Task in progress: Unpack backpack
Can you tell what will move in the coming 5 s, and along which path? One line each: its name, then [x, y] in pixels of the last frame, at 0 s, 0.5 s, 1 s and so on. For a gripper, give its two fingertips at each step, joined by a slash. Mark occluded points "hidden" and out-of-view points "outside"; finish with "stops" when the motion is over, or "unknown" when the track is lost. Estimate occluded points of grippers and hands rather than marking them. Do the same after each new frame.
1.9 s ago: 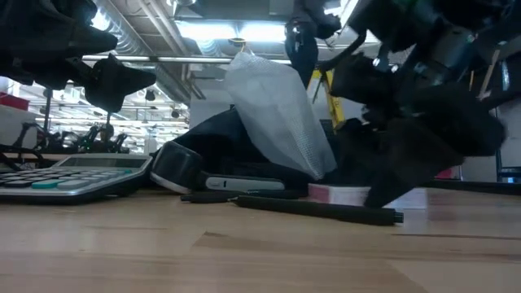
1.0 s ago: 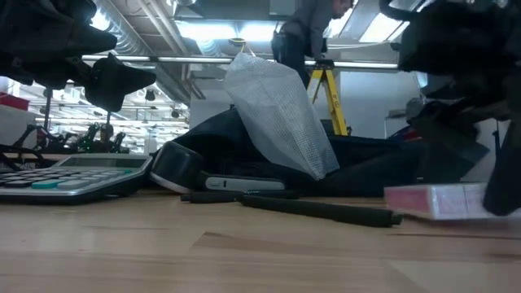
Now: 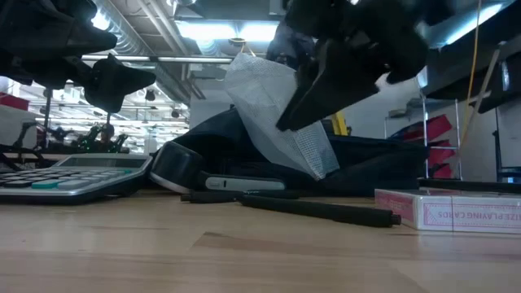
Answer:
black click pen: [243, 196] [243, 196] [244, 196] [246, 196] [254, 196] [262, 195] [267, 154] [265, 196] stops
white mesh pouch: [278, 116] [285, 130] [288, 132] [291, 135] stops
left gripper: [116, 42]/[155, 78] [116, 42]/[155, 79] [115, 45]/[155, 80] [113, 48]/[154, 81] [113, 49]/[154, 82] [113, 50]/[154, 83] [112, 49]/[153, 83] [110, 47]/[152, 81] [109, 46]/[152, 81] stops
right gripper: [291, 129]/[279, 125] [239, 186]/[226, 174] [246, 190]/[237, 182] [253, 195]/[247, 189] [262, 197]/[258, 192] [273, 198]/[269, 193] [265, 155]/[260, 149] [260, 127]/[256, 121] [263, 151]/[260, 145] [266, 176]/[264, 170] [269, 200]/[268, 194]

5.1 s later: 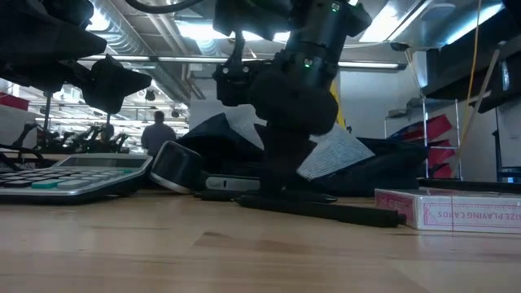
black click pen: [266, 196] [249, 168] [247, 111] [286, 131] [297, 212] [297, 212] [309, 224] [312, 226] stops
left gripper: [106, 45]/[151, 80] [106, 45]/[151, 80] [106, 43]/[151, 79] [103, 33]/[151, 73] [103, 33]/[151, 73] [103, 33]/[151, 73] [103, 33]/[151, 73] [99, 34]/[148, 74] [94, 35]/[146, 76] stops
right gripper: [269, 200]/[268, 195] [257, 171]/[254, 165] [244, 119]/[240, 111] [284, 139]/[281, 129] [301, 226]/[299, 212] [305, 227]/[303, 212] [318, 231]/[315, 219] [307, 213]/[305, 203] [293, 191]/[292, 183] [285, 180]/[284, 173] [292, 195]/[290, 188]

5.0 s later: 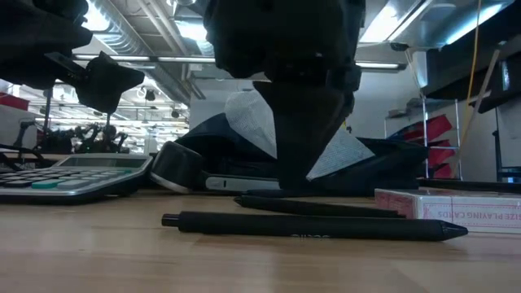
pink and white playing card box: [456, 210] [461, 210] [465, 211] stops
black click pen: [321, 211] [303, 207] [285, 203] [270, 200] [270, 200] [270, 200] [272, 201] [272, 199] [266, 175] [251, 120] [237, 65]
left gripper: [92, 36]/[144, 77] [91, 32]/[144, 73] [89, 28]/[143, 69] [88, 26]/[142, 67] [88, 32]/[142, 71] [87, 38]/[141, 75] [88, 41]/[141, 77] stops
right gripper: [293, 196]/[291, 190] [282, 177]/[280, 170] [272, 158]/[269, 151] [265, 148]/[262, 141] [273, 175]/[271, 167] [281, 203]/[280, 193] [283, 208]/[283, 200] [283, 205]/[283, 198] [276, 180]/[276, 172] [253, 120]/[257, 114] [230, 59]/[237, 55]

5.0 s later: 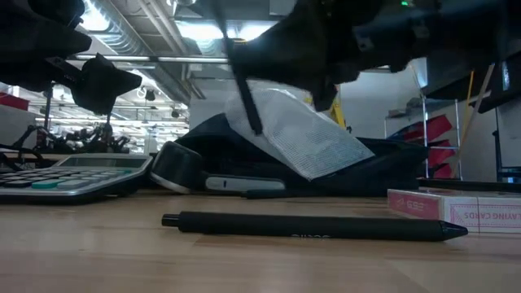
black click pen: [237, 65] [240, 90] [244, 116] [247, 136] [246, 77] [218, 12] [206, 7] [192, 4] [184, 2] hidden hidden
left gripper: [91, 42]/[142, 80] [109, 38]/[153, 75] [128, 33]/[164, 71] [142, 29]/[173, 68] [141, 14]/[174, 59] [191, 11]/[208, 61] [192, 4]/[211, 48] [189, 2]/[208, 37] [194, 0]/[208, 25] [209, 0]/[212, 14] [225, 0]/[215, 2]
right gripper: [230, 59]/[237, 55] [235, 88]/[242, 85] [240, 117]/[246, 115] [243, 140]/[250, 138] [241, 72]/[247, 73] [212, 4]/[217, 9] [198, 1]/[206, 4] [186, 0]/[196, 2] [179, 0]/[190, 0] outside outside

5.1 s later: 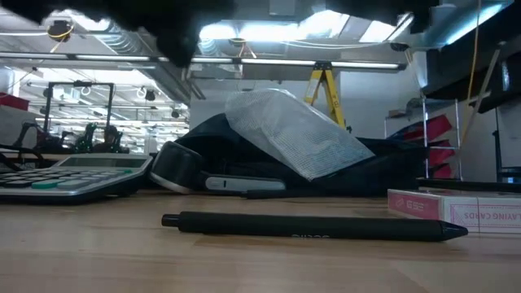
pink and white playing card box: [469, 211] [469, 211] [469, 211] [469, 211] [469, 211] [469, 211] [469, 211] [469, 211] [474, 211] [494, 209] [516, 205]
black click pen: [314, 226] [314, 226] [317, 227] [326, 228] stops
black click pen: hidden [291, 89] [300, 156] [303, 157] [298, 163] [293, 170] [292, 169] [295, 172] [296, 175] [298, 175] [302, 176]
left gripper: [228, 0]/[216, 0] [286, 133]/[270, 119] [269, 209]/[255, 186] [267, 204]/[256, 183] [261, 209]/[253, 188] [256, 217]/[250, 196] [253, 216]/[248, 195] [257, 219]/[251, 199] [260, 222]/[253, 203] [261, 223]/[254, 204] [264, 223]/[257, 205]
right gripper: outside outside outside outside outside outside outside [445, 142]/[434, 137] [443, 187]/[424, 182] [457, 195]/[428, 190] outside

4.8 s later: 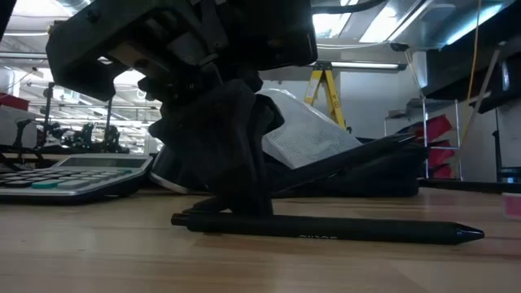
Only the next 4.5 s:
black click pen: [300, 175] [304, 178] [312, 217] [312, 217] [311, 217] [306, 217] stops
left gripper: [262, 223]/[256, 204] [266, 223]/[260, 206] [266, 221]/[261, 210] [266, 221]/[261, 210] [265, 221]/[260, 210] [261, 221]/[257, 210] [260, 221]/[256, 210] [260, 221]/[256, 210] [261, 221]/[256, 210] [282, 205]/[269, 192]
right gripper: outside [455, 150]/[446, 143] [431, 186]/[419, 181] [432, 186]/[420, 181] [433, 186]/[421, 181] [432, 186]/[420, 181] [431, 185]/[420, 179] [430, 184]/[419, 178] [430, 184]/[419, 178] [427, 177]/[418, 173]

